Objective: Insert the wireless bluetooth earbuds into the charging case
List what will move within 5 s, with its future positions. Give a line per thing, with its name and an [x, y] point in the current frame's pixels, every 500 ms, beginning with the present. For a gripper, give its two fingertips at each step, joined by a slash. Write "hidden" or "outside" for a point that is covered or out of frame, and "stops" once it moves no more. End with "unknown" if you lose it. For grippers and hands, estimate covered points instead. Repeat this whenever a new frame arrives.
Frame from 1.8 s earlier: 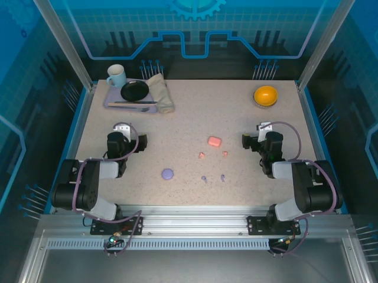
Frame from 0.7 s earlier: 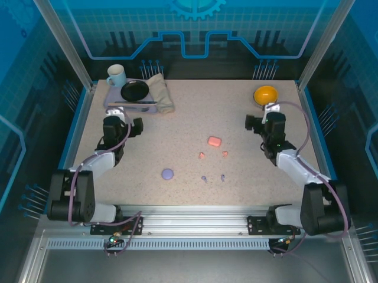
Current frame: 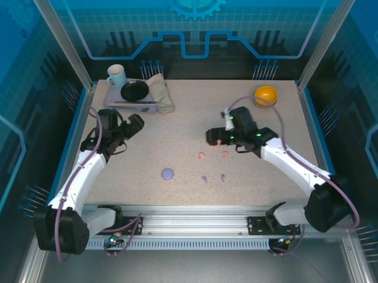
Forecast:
robot's left gripper: [123, 134]/[139, 122] [133, 158]/[145, 141] [128, 151]/[139, 133] [127, 148]/[137, 130] [128, 148]/[138, 130] [129, 148]/[140, 130] [132, 149]/[143, 131] [151, 158]/[164, 144] [166, 163]/[177, 152] [175, 160]/[184, 152] [179, 161]/[185, 156]
robot's right gripper: [209, 136]/[227, 134] [171, 175]/[185, 166] [166, 179]/[177, 170] [164, 181]/[175, 170] [167, 178]/[174, 169] [173, 178]/[180, 170] [175, 175]/[182, 168] [180, 168]/[186, 163] [181, 164]/[186, 159] [182, 163]/[187, 157] [181, 161]/[186, 156]

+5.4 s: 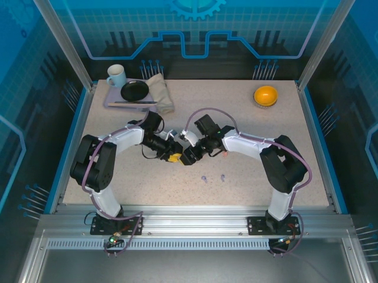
round purple charging case: hidden hidden hidden hidden [181, 137] [184, 134] [187, 131] [190, 125] [188, 124] [188, 121] [191, 121]
robot's left gripper: [181, 159]/[184, 157] [182, 159]/[184, 157] [184, 152]/[186, 151] [182, 138]/[184, 138] [180, 137]/[182, 139] [183, 133]/[185, 135] [186, 131]/[188, 132] [189, 128]/[191, 128] [187, 124]/[188, 123] [187, 122]/[189, 121] [190, 121]/[192, 119]
robot's right gripper: [181, 161]/[186, 156] [181, 161]/[188, 155] [204, 143]/[213, 139] [201, 141]/[209, 142] [199, 136]/[206, 138] [194, 132]/[199, 134] [193, 130]/[197, 131] [196, 123]/[201, 129] [199, 113]/[202, 126] [193, 112]/[194, 124] [194, 110]/[194, 119]

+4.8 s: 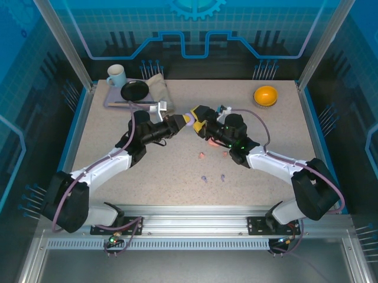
round purple charging case: [188, 120] [196, 124] [193, 127] [196, 127] [197, 124] [198, 121] [198, 118] stops
robot's left gripper: [187, 121]/[189, 120] [195, 125]/[196, 123] [193, 128]/[194, 127] [194, 132]/[196, 130] [197, 124]/[198, 121] [198, 119]/[198, 116] stops
robot's right gripper: [192, 110]/[192, 120] [200, 113]/[201, 121] [205, 122]/[213, 120] [202, 146]/[212, 135] [198, 139]/[205, 130] [196, 128]/[202, 120] [195, 122]/[200, 115] [194, 122]/[198, 116] stops

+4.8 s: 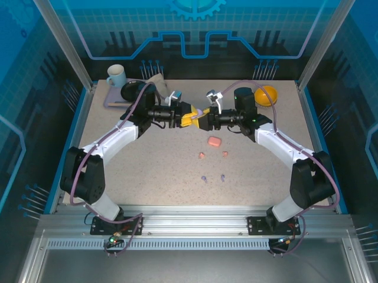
round purple charging case: [197, 114] [197, 116] [197, 116] [197, 117] [196, 118] [196, 119] [195, 118] [194, 119] [192, 121] [191, 123] [190, 126]
robot's left gripper: [196, 119]/[197, 114] [195, 121]/[196, 118] [195, 123]/[196, 120] [195, 120]/[196, 118] [195, 122]/[196, 119] [195, 123]/[196, 120] [194, 125]/[196, 119] [193, 125]/[195, 121] [192, 125]/[194, 122] [189, 127]/[190, 125] [184, 134]/[186, 133]
robot's right gripper: [194, 121]/[196, 117] [194, 123]/[196, 120] [201, 120]/[207, 112] [197, 128]/[203, 117] [193, 123]/[199, 113] [192, 123]/[196, 116] [192, 123]/[195, 116] [191, 124]/[194, 117] [191, 124]/[194, 118] [213, 118]/[220, 112] [212, 118]/[219, 117]

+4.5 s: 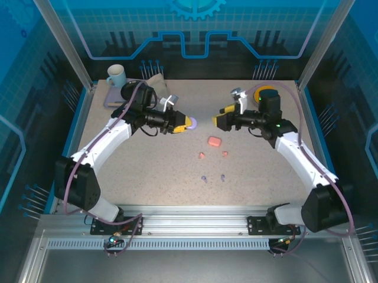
round purple charging case: [191, 123] [190, 126] [188, 129] [187, 132] [188, 132] [187, 130] [182, 124] [183, 121] [183, 117] [180, 116] [180, 115]
robot's left gripper: [189, 127]/[191, 125] [184, 133]/[186, 133] [185, 133]/[187, 135] [187, 134]/[189, 136] [188, 136]/[190, 138] [185, 134]/[187, 136] [182, 127]/[185, 129] [185, 124]/[188, 126] [182, 120]/[185, 123] [179, 119]/[183, 121] [179, 119]/[182, 121]
robot's right gripper: [213, 119]/[220, 112] [212, 118]/[219, 116] [195, 131]/[201, 129] [192, 132]/[198, 130] [188, 125]/[195, 123] [201, 113]/[208, 113] [216, 130]/[226, 132] [207, 154]/[219, 155] [201, 175]/[210, 173] [199, 178]/[208, 175] [199, 179]/[207, 176]

